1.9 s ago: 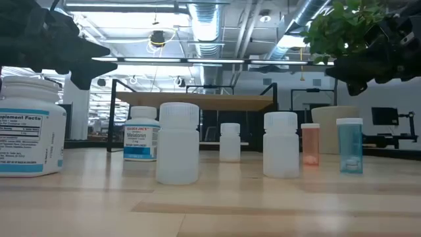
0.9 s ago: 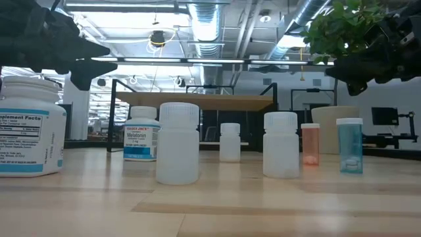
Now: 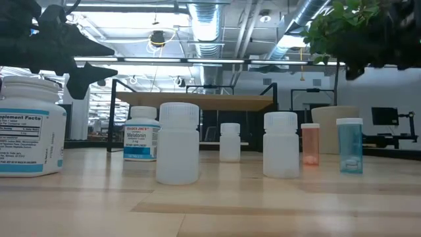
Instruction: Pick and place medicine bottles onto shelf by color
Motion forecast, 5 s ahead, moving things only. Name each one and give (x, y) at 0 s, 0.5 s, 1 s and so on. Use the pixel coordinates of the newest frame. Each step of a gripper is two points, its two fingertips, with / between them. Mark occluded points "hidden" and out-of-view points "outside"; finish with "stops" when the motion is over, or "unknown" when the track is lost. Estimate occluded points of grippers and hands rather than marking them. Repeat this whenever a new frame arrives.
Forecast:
robot's right gripper: (332, 37)/(324, 47) (315, 5)/(308, 14) (265, 19)/(262, 29) (239, 74)/(237, 84) (236, 106)/(232, 114) (329, 61)/(322, 74) outside outside outside outside outside

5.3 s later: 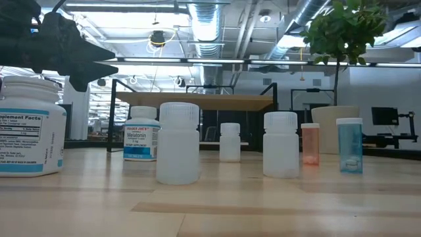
small white bottle with blue label: hidden hidden (289, 31) (253, 49) (233, 71) (238, 87) stops
robot's right gripper: outside outside (279, 19)/(289, 30) (230, 27)/(236, 32) (231, 76)/(234, 77) (241, 86)/(241, 87) (238, 80)/(239, 80) (235, 48)/(236, 50) outside outside/(193, 14) (164, 69)/(173, 80)

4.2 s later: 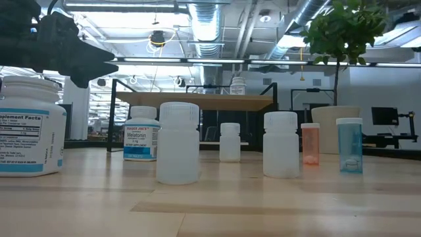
white melatonin bottle with blue label: (141, 134) (141, 134) (141, 134) (141, 134) (141, 134) (141, 134) (141, 134) (145, 124) (160, 100) (207, 48) (231, 57)
robot's right gripper: outside (174, 33)/(180, 47) (153, 66)/(162, 78) (144, 59)/(156, 71) (128, 83)/(145, 92) (135, 95)/(152, 102) (138, 110)/(155, 114) (137, 127)/(153, 129) (160, 87)/(167, 90) (204, 43)/(209, 48) (236, 57)/(240, 59)

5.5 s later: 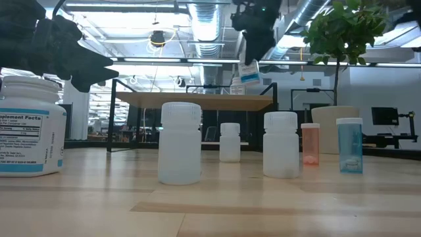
white melatonin bottle with blue label: (249, 68) (244, 78) (242, 81) stops
large white melatonin bottle with blue label: (28, 127) (28, 127) (28, 127) (28, 127) (28, 127) (28, 127) (28, 127) (28, 127) (94, 130) (149, 132) (197, 133)
robot's left gripper: (117, 73)/(111, 64) (117, 73)/(111, 64) (117, 73)/(111, 64) (117, 73)/(111, 64) (117, 73)/(111, 63) (102, 53)/(84, 34) (33, 81)/outside outside (59, 148)/(41, 137) (151, 126)/(145, 119) (195, 133)/(192, 128)
robot's right gripper: (246, 64)/(250, 66) (242, 74)/(246, 76) (240, 77)/(245, 79) (235, 72)/(241, 75) (226, 37)/(233, 47) (244, 25)/(247, 39) (255, 20)/(257, 35) (254, 20)/(256, 35) (254, 20)/(256, 35) (257, 21)/(259, 36) (258, 21)/(259, 36)

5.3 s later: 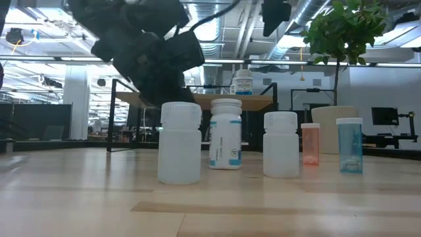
large white melatonin bottle with blue label: (226, 134) (226, 134) (226, 134) (226, 134) (226, 134) (226, 134) (222, 134) (216, 132) (210, 41) (227, 60) (241, 75)
robot's left gripper: (200, 129)/(196, 126) (121, 102)/(111, 97) (84, 69)/(72, 63) (83, 59)/(73, 52) (86, 60)/(77, 54) stops
robot's right gripper: (264, 23)/(265, 37) (270, 12)/(266, 28) (251, 33)/(236, 44) (252, 87)/(227, 90) (249, 89)/(218, 87) (244, 105)/(212, 101) (244, 124)/(211, 120) (229, 118)/(213, 116) (221, 31)/(210, 39) (239, 59)/(238, 64) (244, 67)/(244, 71)

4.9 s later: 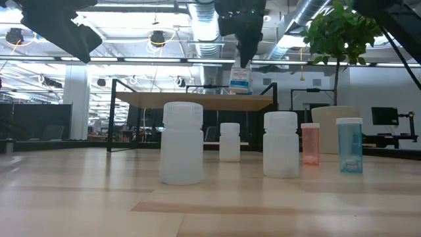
robot's left gripper: (88, 60)/(79, 54) (88, 60)/(79, 54) (88, 60)/(79, 54) (88, 60)/(79, 54) (88, 60)/(79, 54) (88, 60)/(79, 54) (89, 60)/(80, 55) (89, 60)/(81, 55) (99, 54)/(91, 49) stops
robot's right gripper: (243, 67)/(243, 71) (246, 69)/(245, 72) (246, 70)/(246, 74) (245, 66)/(245, 71) (249, 47)/(250, 52) outside/(274, 2) outside/(377, 18) outside outside outside outside

